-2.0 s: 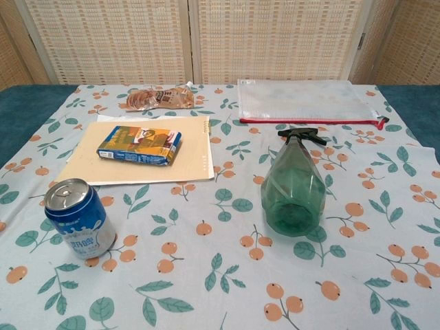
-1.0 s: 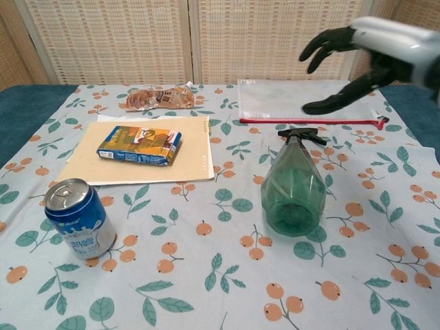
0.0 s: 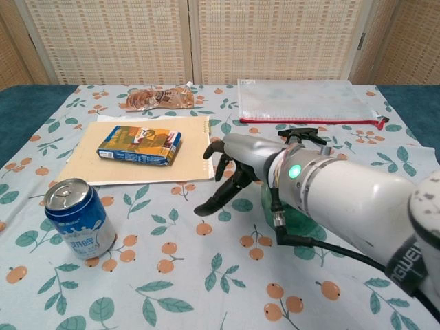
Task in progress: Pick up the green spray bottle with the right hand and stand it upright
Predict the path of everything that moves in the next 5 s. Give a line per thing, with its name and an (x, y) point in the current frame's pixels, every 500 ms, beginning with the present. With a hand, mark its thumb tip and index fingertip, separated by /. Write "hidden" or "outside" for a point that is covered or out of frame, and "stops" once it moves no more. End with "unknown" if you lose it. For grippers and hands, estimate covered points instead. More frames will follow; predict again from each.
green spray bottle: (294, 187) (308, 188) (345, 188) (384, 185) (393, 179) stops
right robot hand: (195, 211)/(205, 157) (251, 228)/(248, 166) (309, 224)/(291, 162) (376, 213)/(339, 151) (416, 205)/(372, 146) (345, 168)/(320, 116) (324, 105)/(335, 76) (346, 128)/(349, 100) (353, 133)/(359, 106) (345, 143)/(355, 119) (331, 146)/(343, 121)

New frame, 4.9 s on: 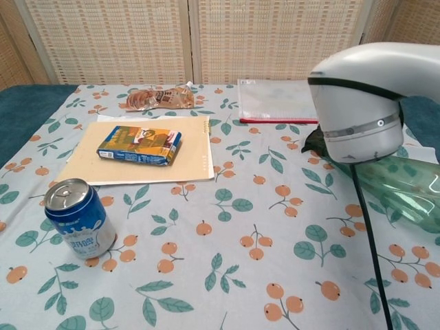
green spray bottle: (391, 181) (391, 181) (391, 181) (391, 181) (392, 183) (372, 162) (322, 111) (299, 65) (313, 113) (319, 131) (324, 140)
right robot hand: (331, 144)/(342, 120) (331, 151)/(345, 126) (335, 162)/(351, 137) (337, 167)/(356, 144) (335, 167)/(355, 146) (310, 146)/(329, 122) (273, 78)/(294, 57) (279, 5)/(301, 4) (294, 69)/(312, 42) (298, 94)/(314, 63) (302, 108)/(318, 74)

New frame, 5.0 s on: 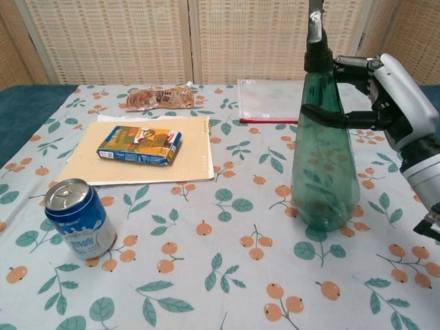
green spray bottle: (324, 140) (341, 142) (336, 129) (307, 124) (313, 128) (325, 131) (336, 133) (347, 136) (353, 138) (360, 138) (366, 135)
right robot hand: (302, 109)/(318, 75) (317, 110)/(333, 75) (313, 93)/(330, 60) (276, 93)/(292, 67) (285, 105)/(302, 71) (303, 108)/(321, 72) (320, 109)/(340, 73) (333, 114)/(355, 77) (344, 117)/(348, 87) (350, 124)/(351, 88) (360, 131)/(355, 91)

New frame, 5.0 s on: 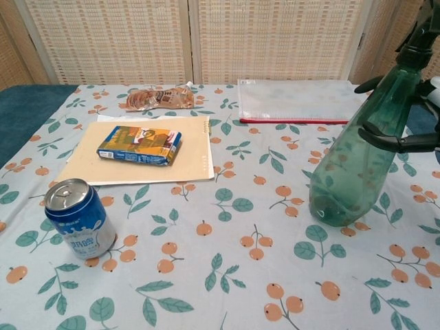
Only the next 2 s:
right robot hand: (360, 131)/(355, 91) (353, 135)/(351, 82) (350, 143)/(350, 80) (351, 148)/(353, 74) (356, 148)/(359, 67)

